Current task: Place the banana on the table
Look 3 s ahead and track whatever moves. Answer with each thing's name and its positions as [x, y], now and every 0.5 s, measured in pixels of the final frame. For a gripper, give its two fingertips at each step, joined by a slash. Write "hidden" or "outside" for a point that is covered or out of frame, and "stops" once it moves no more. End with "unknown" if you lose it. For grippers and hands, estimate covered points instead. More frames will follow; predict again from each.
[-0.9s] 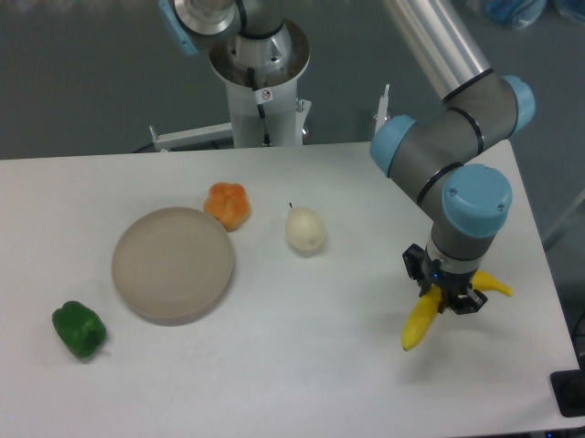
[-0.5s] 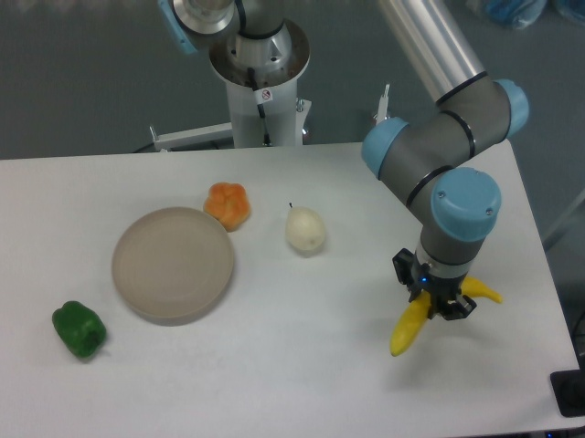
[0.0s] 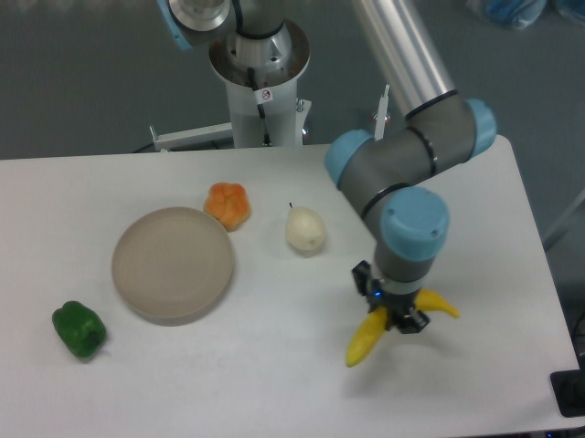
yellow banana: [394, 320] [329, 333] [291, 339] [287, 336] [284, 333] stops
gripper: [384, 320]/[379, 315] [316, 349]/[312, 344] [279, 341]/[269, 329] [295, 353]/[264, 314] [369, 336]/[332, 299] [459, 327]/[418, 289] [478, 326]/[437, 289]

